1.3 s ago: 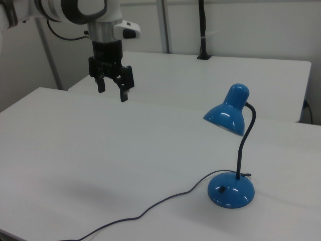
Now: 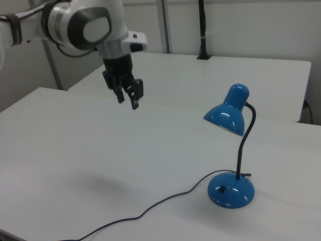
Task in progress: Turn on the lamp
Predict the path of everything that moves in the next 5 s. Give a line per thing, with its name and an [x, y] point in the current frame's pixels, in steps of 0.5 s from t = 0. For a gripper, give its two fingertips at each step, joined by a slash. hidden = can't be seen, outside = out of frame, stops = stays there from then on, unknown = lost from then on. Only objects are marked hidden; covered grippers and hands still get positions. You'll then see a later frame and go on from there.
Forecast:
gripper: [136, 108]/[122, 102] [158, 128]/[158, 128] [182, 143]/[182, 143] [203, 160]/[203, 159] [213, 172]/[213, 172] [222, 185]/[222, 184] [223, 189]/[223, 189] [225, 187]/[224, 187] [227, 183]/[226, 183] stops

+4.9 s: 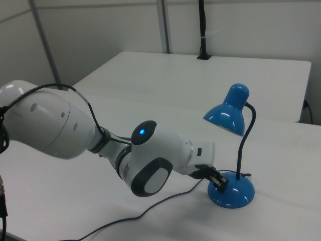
blue desk lamp: [231, 147] [231, 147] [231, 147] [233, 146] [235, 144] [237, 142] stops
gripper: [227, 182]/[227, 182] [225, 185]/[224, 185] [224, 186]/[224, 186] [225, 185]/[225, 185] [227, 184]/[227, 184] [232, 180]/[231, 180] [232, 180]/[232, 180] [232, 180]/[232, 180] [222, 175]/[222, 175] [175, 157]/[174, 156] [129, 126]/[117, 123]

